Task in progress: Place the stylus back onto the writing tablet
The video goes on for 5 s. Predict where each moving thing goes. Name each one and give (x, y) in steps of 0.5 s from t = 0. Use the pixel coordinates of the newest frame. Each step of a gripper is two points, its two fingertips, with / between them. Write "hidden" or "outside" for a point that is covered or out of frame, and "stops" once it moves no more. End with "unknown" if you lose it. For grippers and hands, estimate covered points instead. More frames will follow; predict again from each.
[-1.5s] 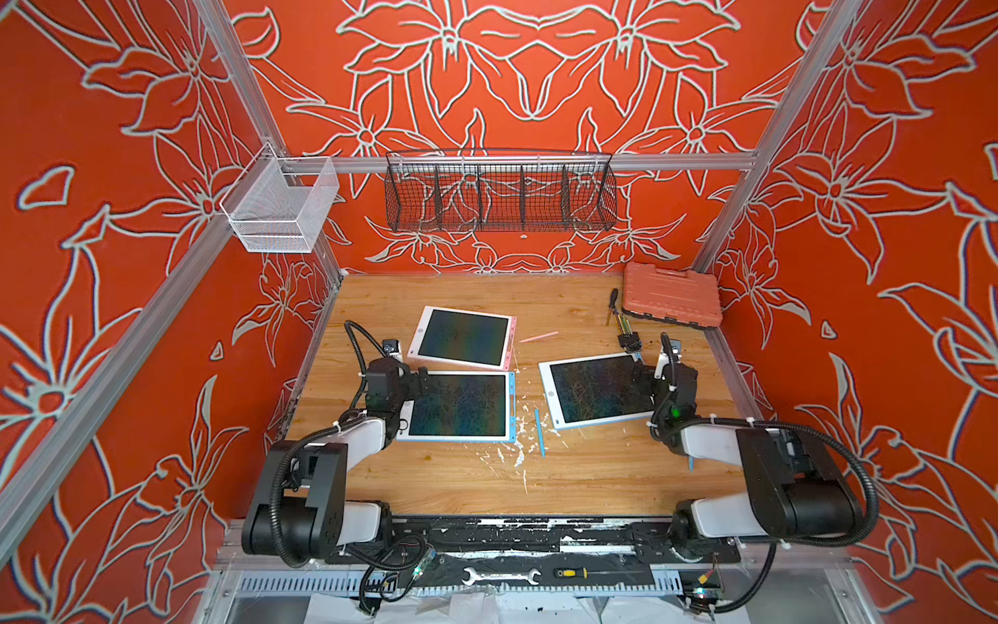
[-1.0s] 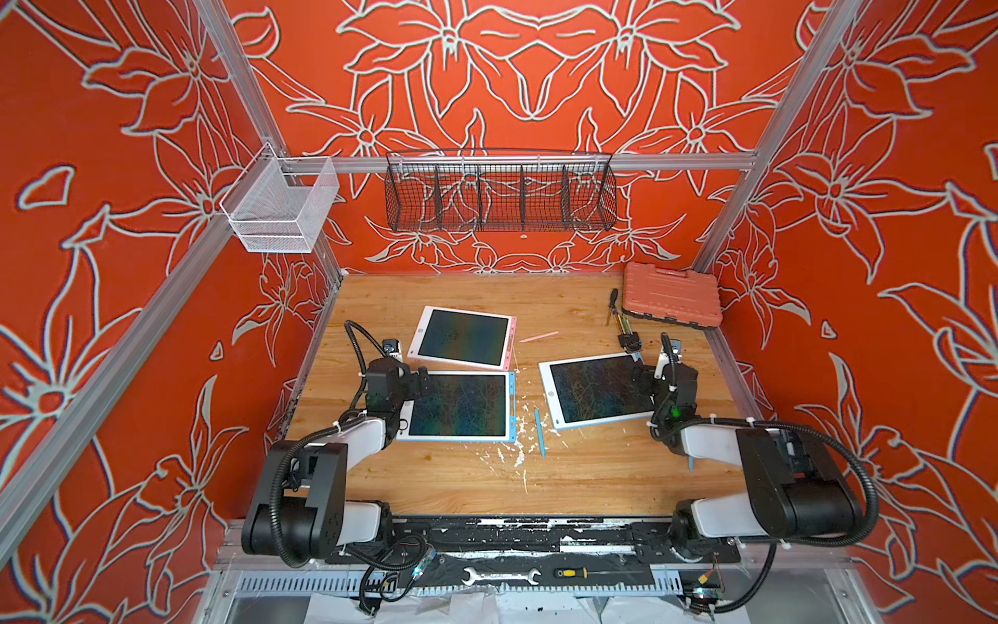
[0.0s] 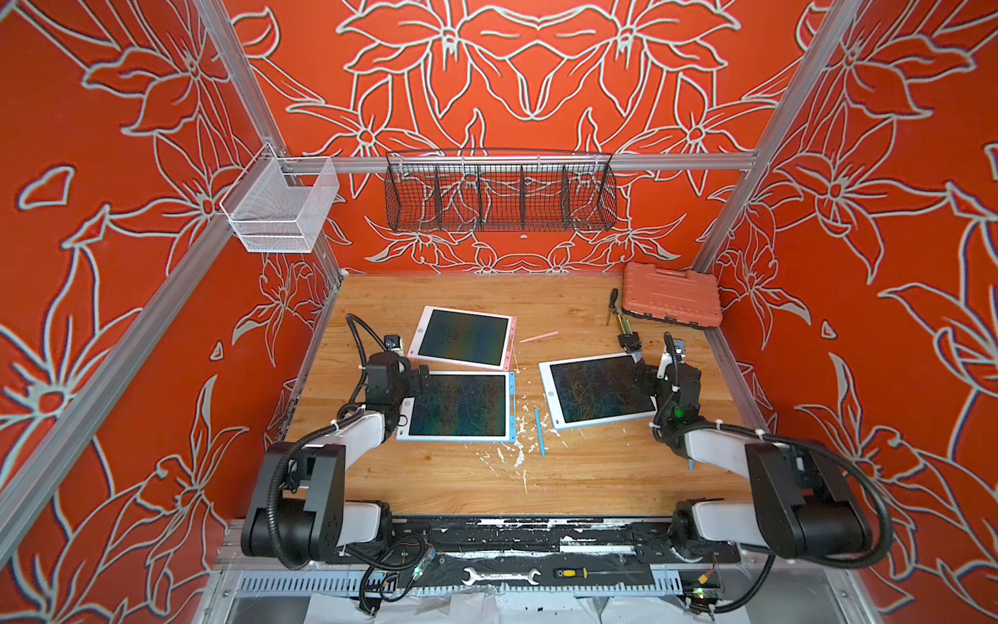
robot's left gripper: (389, 370)/(425, 368) (386, 366)/(422, 355) (423, 403)/(458, 388) (455, 413)/(491, 399) (466, 411)/(502, 395) (460, 420)/(497, 408) (451, 419)/(488, 407) (449, 423)/(486, 411) stops
robot's right gripper: (642, 359)/(681, 364) (664, 339)/(705, 353) (633, 375)/(672, 390) (600, 393)/(639, 398) (565, 406)/(601, 404) (543, 411)/(576, 408) (537, 422)/(566, 419) (536, 430)/(558, 427) (533, 433)/(551, 430) stops

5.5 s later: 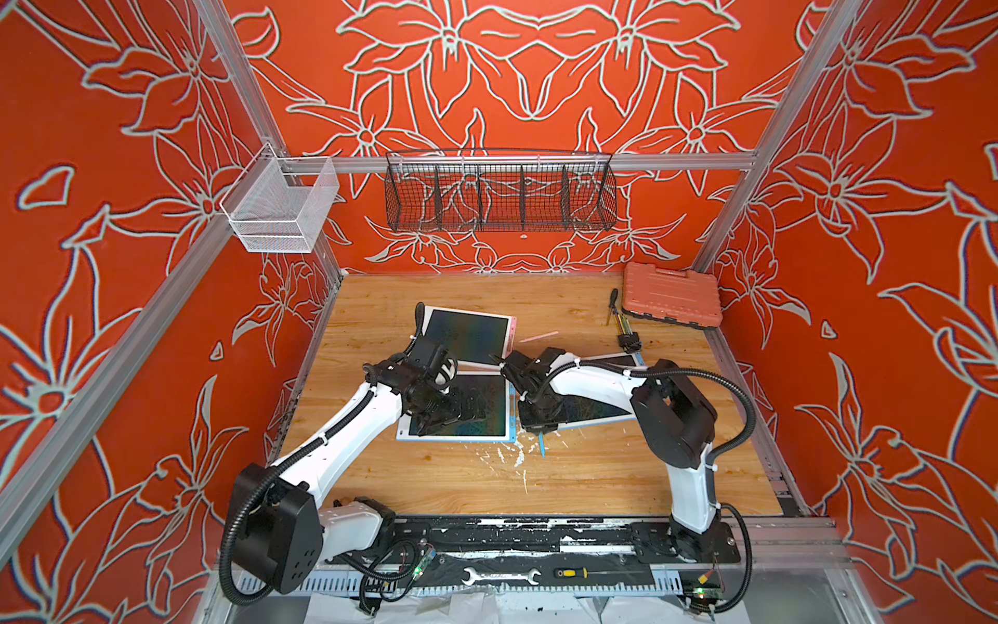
light blue stylus: (540, 431) (541, 432) (541, 432) (541, 432) (541, 432) (541, 432) (541, 432) (540, 432) (540, 432) (564, 426) (614, 413)

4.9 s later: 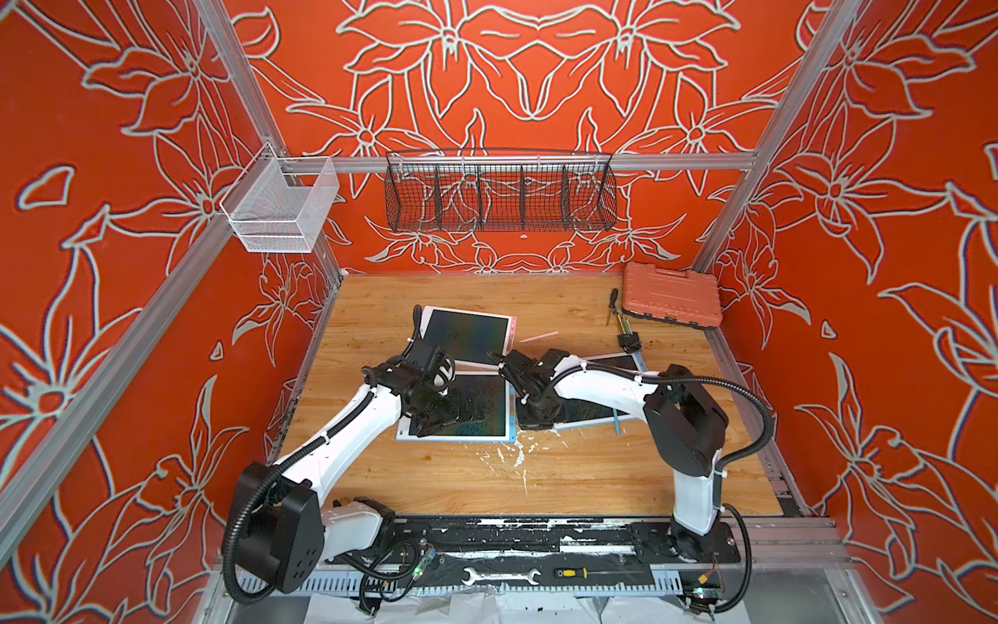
robot's left gripper: (447, 429)/(483, 418) (449, 429)/(484, 418) (461, 427)/(497, 420) (474, 424)/(509, 418) (481, 421)/(516, 415) (486, 413)/(521, 407) stops
robot's right gripper: (535, 429)/(537, 429) (539, 420)/(550, 419) (572, 418)/(590, 419) (604, 421)/(632, 429) (617, 423)/(643, 434) (611, 421)/(632, 429) (609, 422)/(623, 427) (611, 422)/(618, 425) stops

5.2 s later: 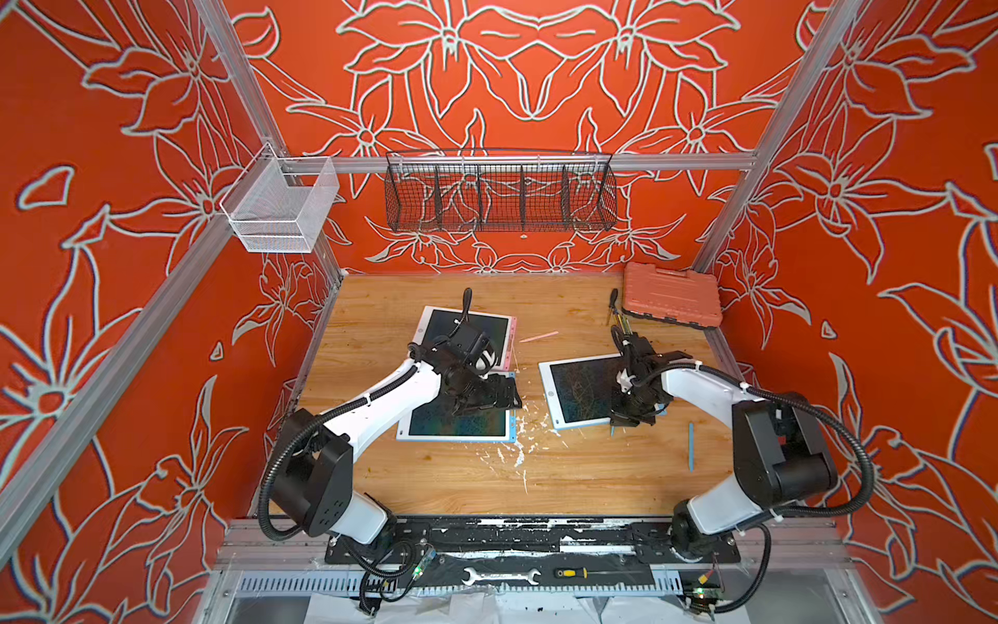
light blue stylus: (613, 412) (585, 403) (554, 402) (521, 406) (518, 408) stops
robot's left gripper: (485, 412)/(521, 407) (473, 413)/(509, 404) (456, 415)/(492, 404) (446, 426)/(483, 415) stops
robot's right gripper: (611, 424)/(613, 424) (590, 406)/(592, 407) (549, 411)/(550, 411) (522, 415)/(524, 415) (516, 416)/(518, 416) stops

